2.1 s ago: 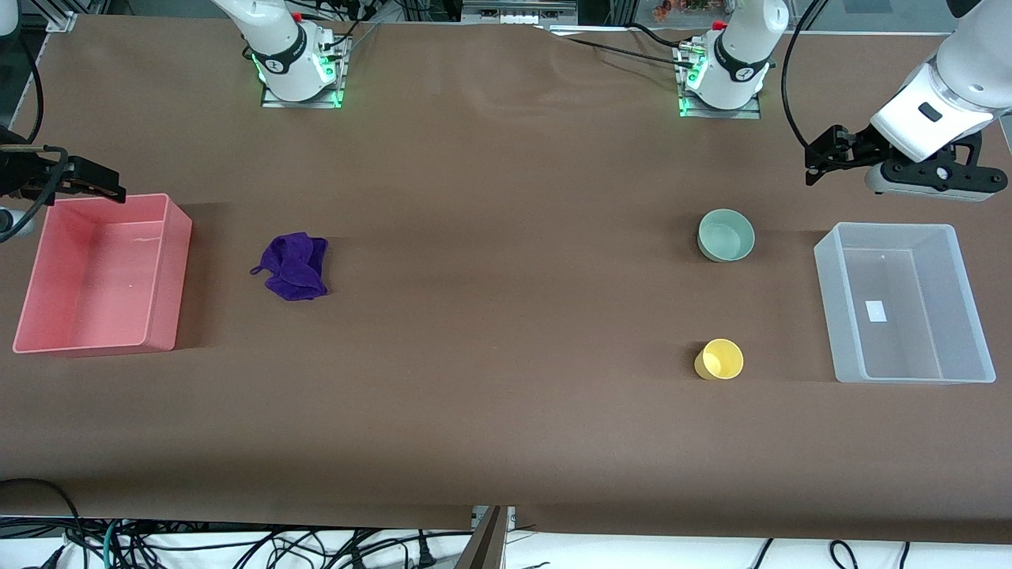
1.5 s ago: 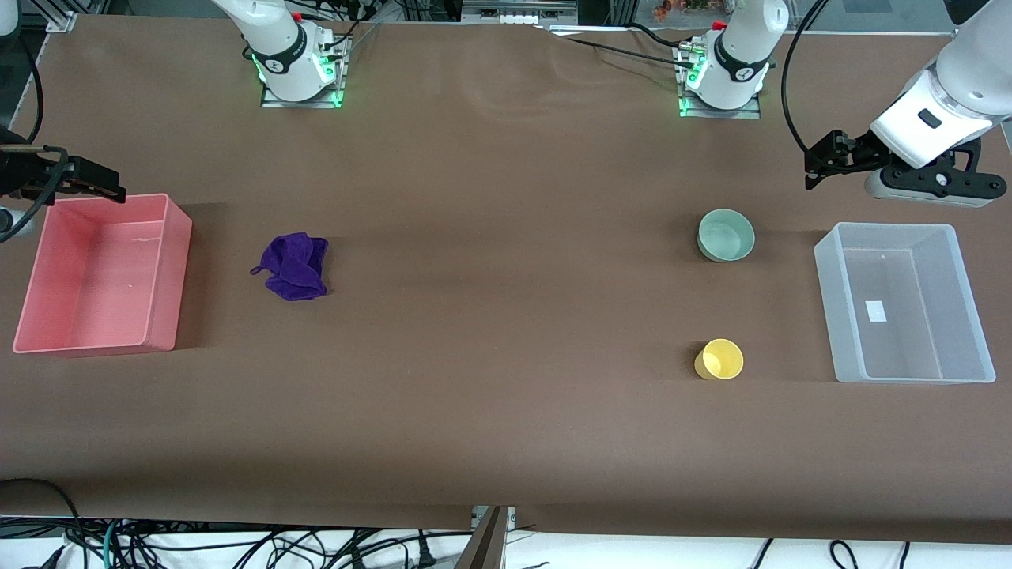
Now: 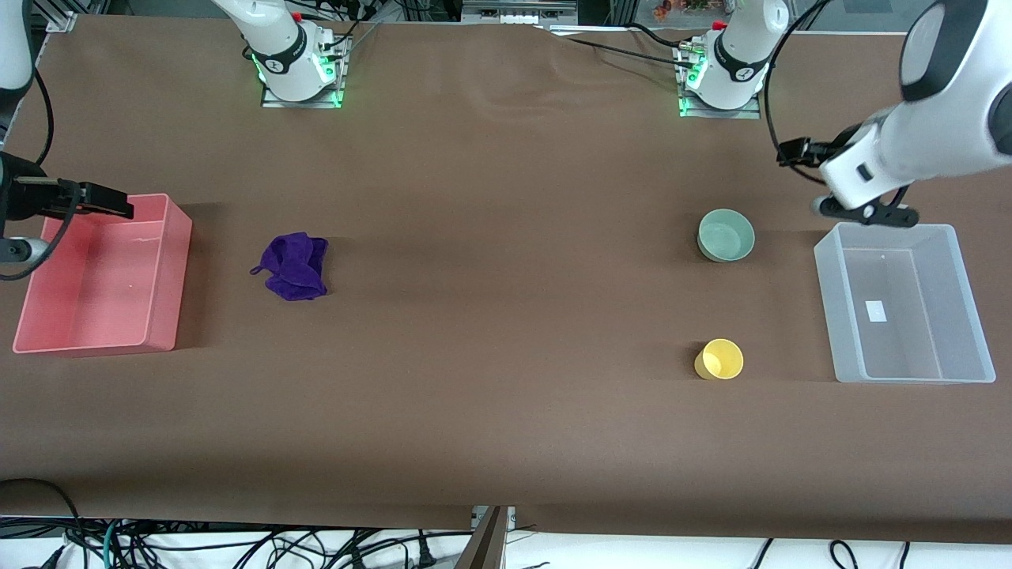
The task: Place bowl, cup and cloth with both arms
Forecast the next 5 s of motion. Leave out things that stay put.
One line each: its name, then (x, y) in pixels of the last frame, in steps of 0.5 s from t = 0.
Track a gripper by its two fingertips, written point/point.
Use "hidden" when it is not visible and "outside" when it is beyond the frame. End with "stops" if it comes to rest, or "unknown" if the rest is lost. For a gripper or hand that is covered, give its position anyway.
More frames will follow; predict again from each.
purple cloth: (294, 266) (294, 266) (294, 266) (294, 266) (295, 266) (298, 266) (300, 267) (231, 250) (139, 227) (68, 223) (97, 236)
pale green bowl: (726, 236) (726, 236) (726, 236) (727, 236) (732, 239) (765, 245) (866, 244) (889, 269) (887, 304) (890, 310) hidden
robot's left gripper: (784, 161)/(839, 169) (748, 235)/(795, 243) (731, 253)/(772, 268) (738, 242)/(768, 264) (745, 256)/(749, 261) (776, 265)/(777, 266) (879, 269)/(880, 271) (931, 303)/(933, 304) (908, 320)/(916, 328) (918, 302)/(952, 339) (854, 305)/(903, 335)
robot's right gripper: (68, 214)/(129, 212) (134, 241)/(185, 239) (210, 256)/(254, 256) (245, 259)/(287, 257) (264, 265)/(304, 263) (281, 266)/(319, 263) (298, 265)/(308, 265) (262, 260)/(264, 260) (121, 225)/(124, 225) (48, 218)/(50, 218) (96, 239)/(99, 239)

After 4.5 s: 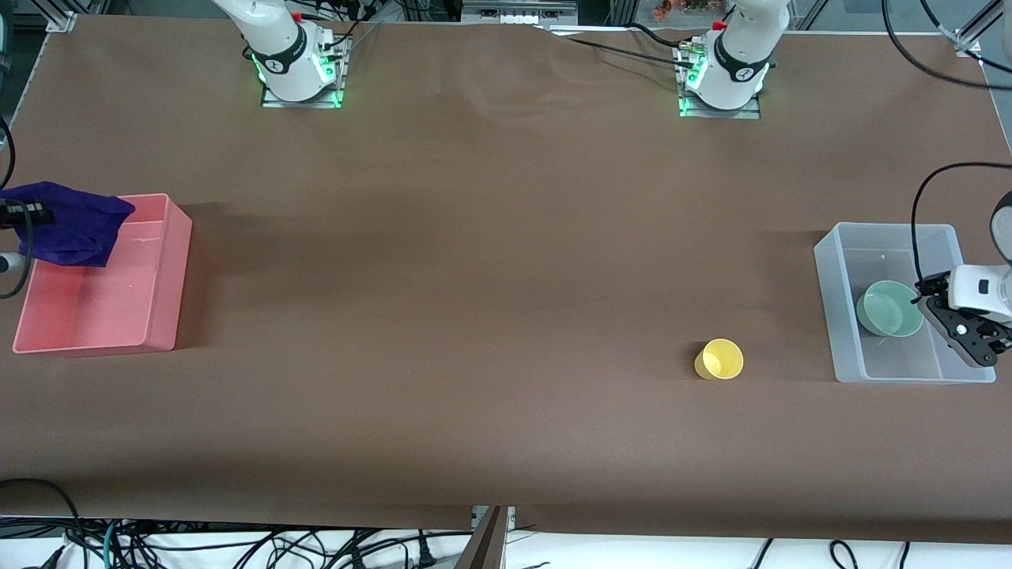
purple cloth: (68, 223) (97, 236) (126, 249) stops
yellow cup: (719, 359) (719, 359) (719, 359) (719, 359) (723, 363) (758, 345) (841, 301) (900, 285) (898, 294) stops
robot's left gripper: (918, 302)/(952, 339) (853, 305)/(902, 335) (763, 354)/(809, 368) (725, 362)/(759, 372) (733, 369)/(737, 370) (759, 358)/(761, 359) (866, 305)/(868, 305) (929, 288)/(930, 289) (913, 306)/(915, 307) (906, 303)/(929, 318) (901, 267)/(949, 297)
robot's right gripper: (48, 218)/(50, 218) (97, 239)/(99, 239) (116, 246)/(118, 246) (121, 245)/(123, 244) (130, 246)/(132, 246) (126, 249)/(140, 246) (54, 268)/(100, 258) (65, 274)/(118, 266) (102, 243)/(156, 240) (78, 219)/(136, 216) (48, 197)/(114, 195)

